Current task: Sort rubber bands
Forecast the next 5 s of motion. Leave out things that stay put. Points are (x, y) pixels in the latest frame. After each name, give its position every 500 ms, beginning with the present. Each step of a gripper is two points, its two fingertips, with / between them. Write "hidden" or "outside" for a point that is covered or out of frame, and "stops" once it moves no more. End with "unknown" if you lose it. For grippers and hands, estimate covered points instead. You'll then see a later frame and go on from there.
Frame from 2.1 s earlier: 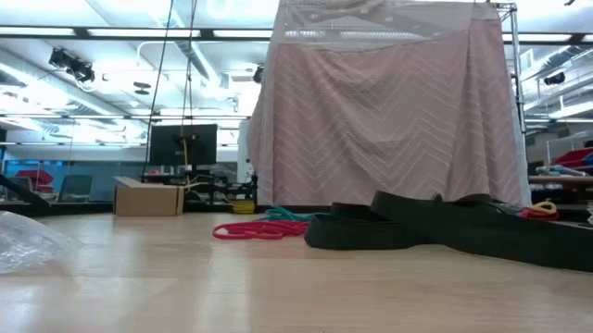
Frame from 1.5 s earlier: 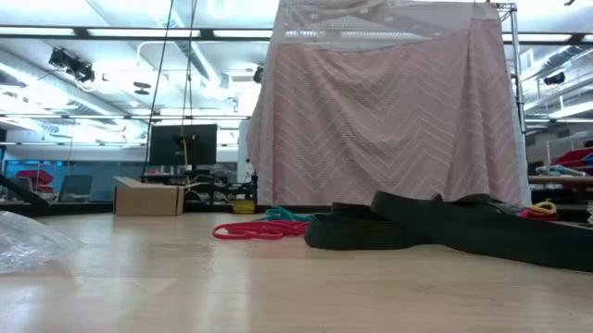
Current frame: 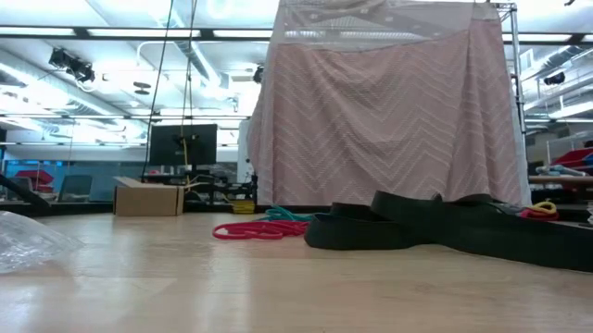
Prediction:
robot's right gripper: outside outside outside outside outside (351, 118)/(353, 123) (346, 209)/(351, 209) (343, 162)/(343, 162) (366, 121)/(367, 122) (356, 237)/(370, 236) (355, 159)/(355, 159)

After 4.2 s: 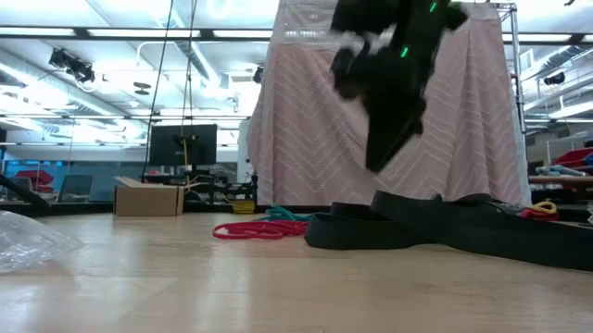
clear plastic zip bag: (28, 242) (28, 242) (28, 242) (28, 242) (28, 242) (28, 242) (60, 223) (114, 191) (283, 28) (298, 63) (326, 56)
robot's left gripper: outside outside outside outside outside (55, 171)/(23, 161) outside (39, 168)/(38, 168) outside (264, 24)/(264, 24) (291, 16)/(291, 16)
robot's right gripper: (366, 180)/(369, 181) (359, 237)/(369, 236) (360, 95)/(360, 95) (349, 77)/(356, 90) (270, 44)/(281, 81) (275, 43)/(282, 74) (276, 42)/(282, 72) (278, 1)/(282, 33) outside outside outside/(337, 3)

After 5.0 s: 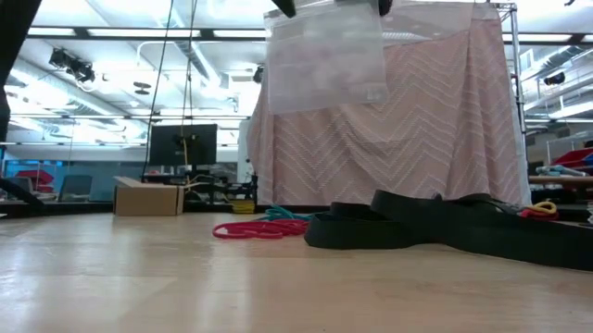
clear plastic zip bag: (326, 56) (337, 43) (319, 33) (316, 23) (314, 13) (311, 11) (309, 11) (308, 9) (310, 3) hidden (338, 24)
robot's left gripper: (291, 16)/(291, 16) (305, 6)/(305, 6) outside outside outside outside outside outside outside outside outside
robot's right gripper: outside/(337, 3) (321, 12)/(321, 16) (328, 3)/(328, 3) outside outside outside outside outside outside outside outside

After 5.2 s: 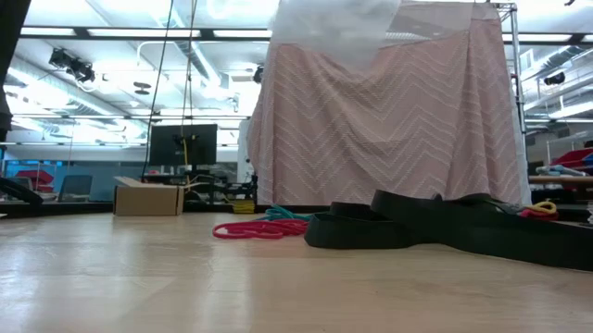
clear plastic zip bag: (338, 24) (343, 23) (343, 23) (336, 22) (321, 20) (320, 21) (325, 24) (326, 15) (321, 7) (294, 15) (299, 18)

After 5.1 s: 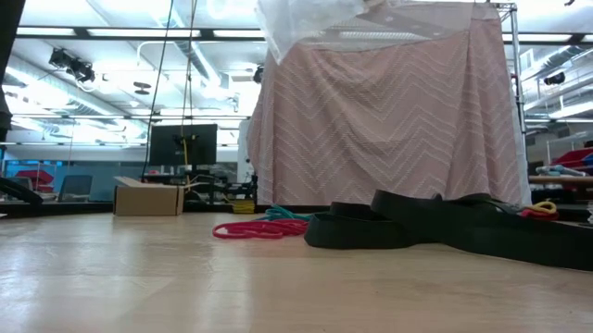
clear plastic zip bag: (301, 19) (303, 19) (305, 19) (300, 15) (284, 12) (273, 14) (271, 16) (285, 14) (303, 10) (320, 6) (321, 6)

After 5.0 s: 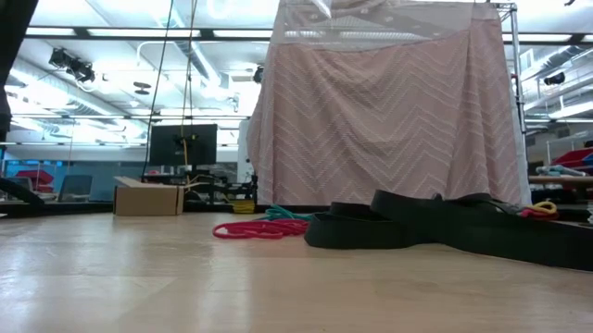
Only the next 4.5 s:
clear plastic zip bag: (321, 6) (324, 6) (319, 9) (310, 9) (318, 11) (342, 16) (359, 15) (361, 15) (376, 11) (370, 11)

